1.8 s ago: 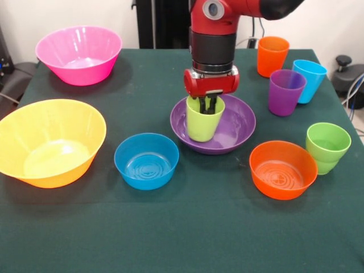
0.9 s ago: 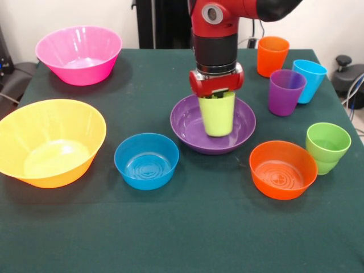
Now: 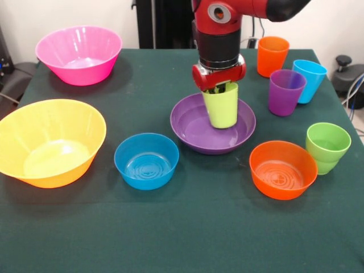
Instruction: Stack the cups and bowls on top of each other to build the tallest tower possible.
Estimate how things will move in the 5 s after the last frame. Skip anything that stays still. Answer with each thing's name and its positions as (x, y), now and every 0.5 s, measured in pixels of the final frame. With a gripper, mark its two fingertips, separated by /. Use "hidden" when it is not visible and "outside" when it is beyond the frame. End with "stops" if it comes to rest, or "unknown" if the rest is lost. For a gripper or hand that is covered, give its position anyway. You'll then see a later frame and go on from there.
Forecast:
lime green cup: (221, 105) (218, 104) (217, 104) (217, 105) (215, 106) (215, 108) (214, 109) (215, 110) stops
gripper: (219, 109)/(219, 109) (217, 106)/(217, 106) (212, 107)/(212, 107) (214, 109)/(214, 109) (214, 112)/(214, 112) (212, 115)/(212, 115) (214, 117)/(214, 117) (219, 120)/(219, 120) (218, 119)/(218, 119) (217, 118)/(217, 118) (217, 122)/(217, 122)

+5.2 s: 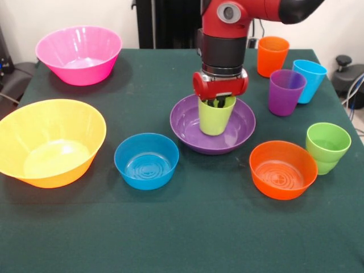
lime green cup: (216, 113) (216, 116) (215, 116) (213, 116) (211, 116) (211, 116) (214, 116) (216, 113) (221, 111) (224, 109) (222, 109)
gripper: (216, 125)/(216, 125) (214, 128)/(214, 128) (212, 127)/(212, 127) (209, 126)/(209, 126) (205, 125)/(205, 125) (204, 125)/(204, 125) (208, 123)/(208, 123) (220, 117)/(220, 117) (223, 113)/(223, 113) (219, 97)/(219, 97) (216, 72)/(216, 72)

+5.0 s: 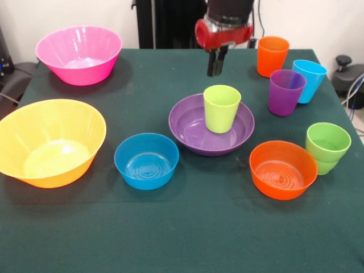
gripper: (216, 72)/(216, 72) (220, 43)/(220, 43) (219, 34)/(212, 35) (221, 33)/(201, 34) (216, 34)/(196, 35) (209, 36)/(189, 36) (210, 48)/(189, 48) (208, 62)/(187, 62) (207, 69)/(186, 69) (208, 73)/(186, 74) (208, 78)/(187, 79)

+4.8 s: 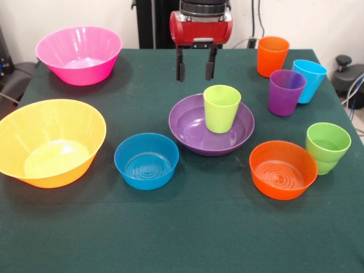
lime green cup: (222, 109) (222, 109) (222, 109) (222, 109) (222, 109) (224, 108) (233, 108) (237, 109) stops
shallow purple bowl: (212, 125) (212, 125) (212, 125) (212, 125) (212, 124) (214, 124) (218, 122) stops
gripper: (207, 77)/(187, 78) (207, 79)/(186, 80) (205, 81)/(184, 82) (201, 89)/(181, 90) (199, 93)/(179, 93) (204, 94)/(185, 95) (217, 94)/(199, 95) (222, 97)/(203, 96) (221, 99)/(202, 97) (222, 94)/(203, 90) (234, 85)/(214, 83)

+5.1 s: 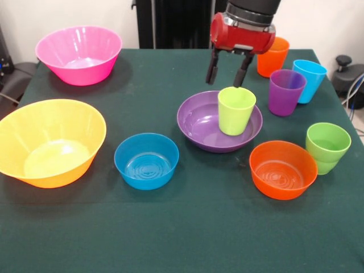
gripper: (236, 84)/(216, 82) (239, 83)/(219, 80) (229, 89)/(210, 87) (225, 92)/(206, 90) (225, 93)/(207, 90) (226, 93)/(207, 91) (226, 93)/(208, 91) (228, 94)/(209, 92) (231, 90)/(213, 88) (234, 89)/(216, 87) (225, 89)/(207, 85)

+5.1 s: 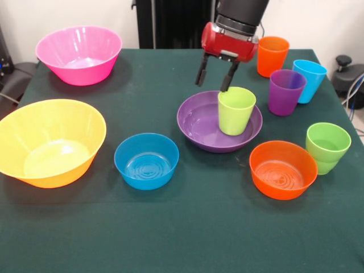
lime green cup: (236, 110) (235, 110) (234, 109) (234, 109) (226, 108) (224, 107) (227, 109) (229, 110) (226, 108) (223, 105) (226, 104)
gripper: (222, 89)/(203, 84) (219, 93)/(201, 88) (225, 99)/(206, 96) (223, 97)/(204, 94) (210, 90)/(193, 87) (210, 89)/(193, 86) (213, 91)/(195, 89) (219, 95)/(200, 93) (217, 95)/(199, 93) (211, 95)/(194, 93) (212, 95)/(194, 93)

